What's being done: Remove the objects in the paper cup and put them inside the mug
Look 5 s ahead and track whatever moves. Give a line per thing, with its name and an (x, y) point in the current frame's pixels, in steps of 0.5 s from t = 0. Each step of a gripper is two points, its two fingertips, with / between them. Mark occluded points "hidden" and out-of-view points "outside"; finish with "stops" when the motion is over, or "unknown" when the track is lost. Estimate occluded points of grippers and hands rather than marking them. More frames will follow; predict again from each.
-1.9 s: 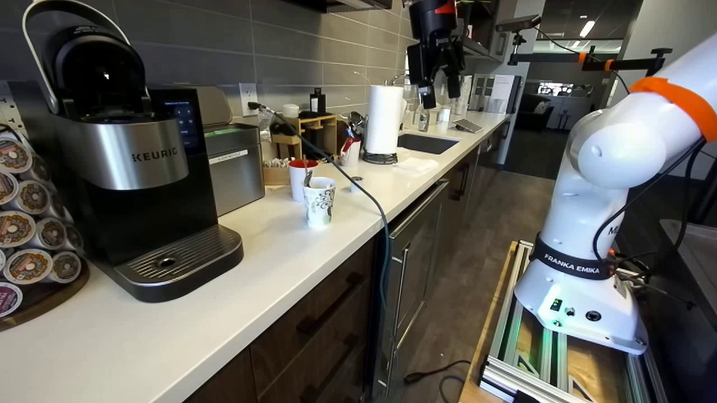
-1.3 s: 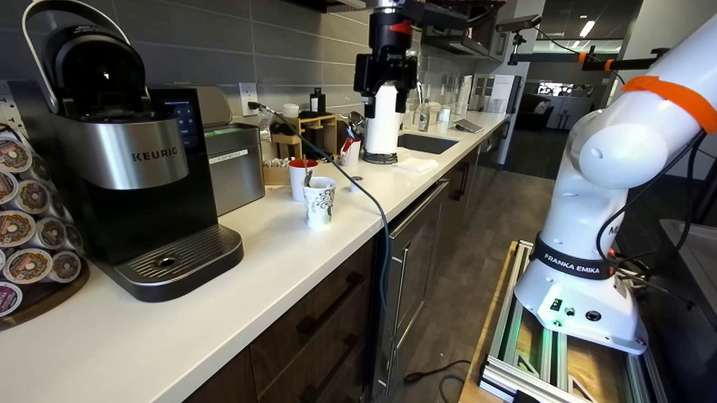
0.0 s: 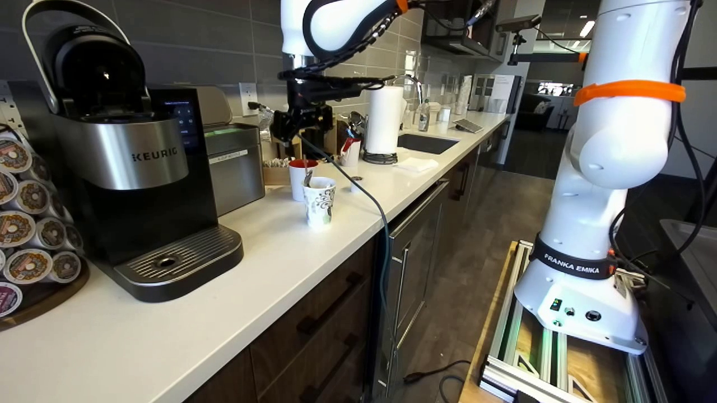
wooden stir stick: (310, 188) (310, 188) (310, 188) (310, 188) (310, 188) (311, 187) (311, 187) (310, 180) (307, 168) (304, 155) (301, 141)
gripper: (319, 147)/(290, 155) (322, 149)/(295, 157) (320, 162)/(302, 166) (306, 161)/(288, 164) (311, 161)/(292, 165) (314, 160)/(299, 162) (319, 159)/(303, 161) (314, 164)/(311, 164) (310, 161)/(309, 161) (303, 121)/(302, 121) (300, 92)/(299, 92)

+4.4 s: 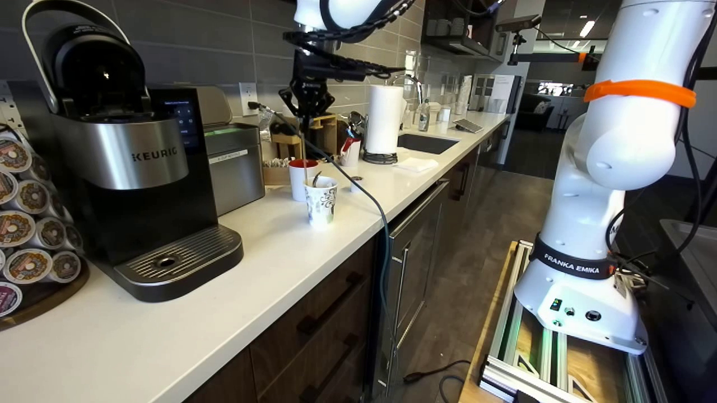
wooden stir stick: (305, 158) (302, 143) (299, 132) (300, 140) (301, 150) (303, 163) (304, 169) stops
gripper: (304, 131)/(303, 131) (302, 94)/(301, 94) (296, 102)/(295, 102) (299, 117)/(298, 118) (307, 124)/(290, 126) (337, 124)/(306, 130) (344, 145)/(308, 143) (339, 156)/(302, 149) (335, 166)/(298, 158) (325, 181)/(299, 174) (311, 177)/(307, 176)

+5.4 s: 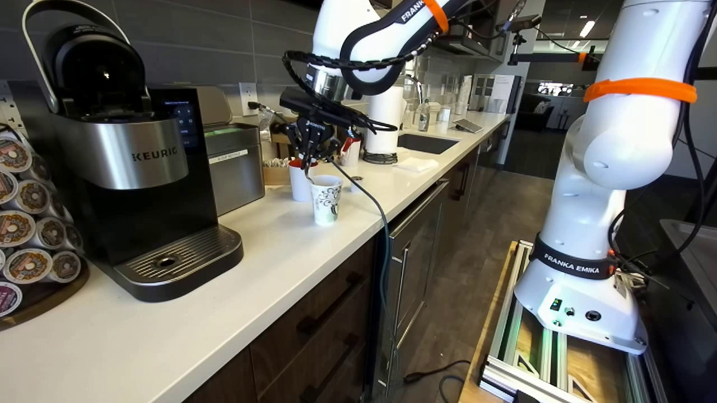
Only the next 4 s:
metal spoon: (314, 188) (301, 158) (292, 131) (291, 134) (296, 151) (298, 162) (299, 171) stops
gripper: (305, 167)/(303, 167) (292, 136)/(290, 136) (288, 105)/(286, 104) (289, 116)/(287, 115) (292, 134)/(291, 133) (295, 149)/(294, 148) (302, 152)/(290, 148) (316, 137)/(285, 130) (354, 118)/(322, 112)

